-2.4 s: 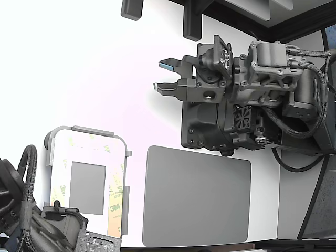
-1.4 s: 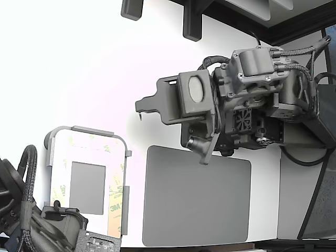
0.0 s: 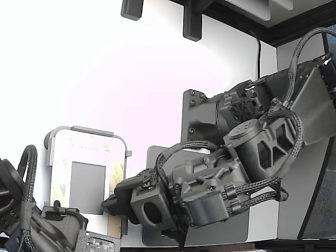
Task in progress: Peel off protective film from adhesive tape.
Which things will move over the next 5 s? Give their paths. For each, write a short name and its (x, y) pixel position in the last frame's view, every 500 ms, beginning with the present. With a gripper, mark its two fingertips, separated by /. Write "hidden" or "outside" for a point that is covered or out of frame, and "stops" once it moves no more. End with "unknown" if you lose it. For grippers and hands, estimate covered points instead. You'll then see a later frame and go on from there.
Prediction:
right gripper: (106, 206)/(103, 206) (102, 211)/(99, 214) (99, 216)/(95, 222) (99, 219)/(95, 225) (99, 219)/(96, 225) (100, 220)/(96, 227) (98, 221)/(95, 229) (99, 220)/(96, 228) stops

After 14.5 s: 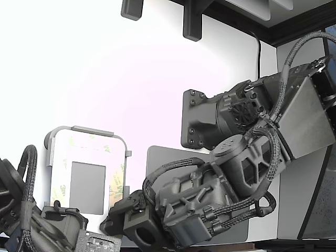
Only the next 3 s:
right gripper: (103, 227)/(101, 228) (102, 225)/(99, 226) (101, 224)/(98, 224) (101, 212)/(98, 215) (113, 197)/(111, 212) (156, 138)/(160, 124) (169, 78)/(169, 82)

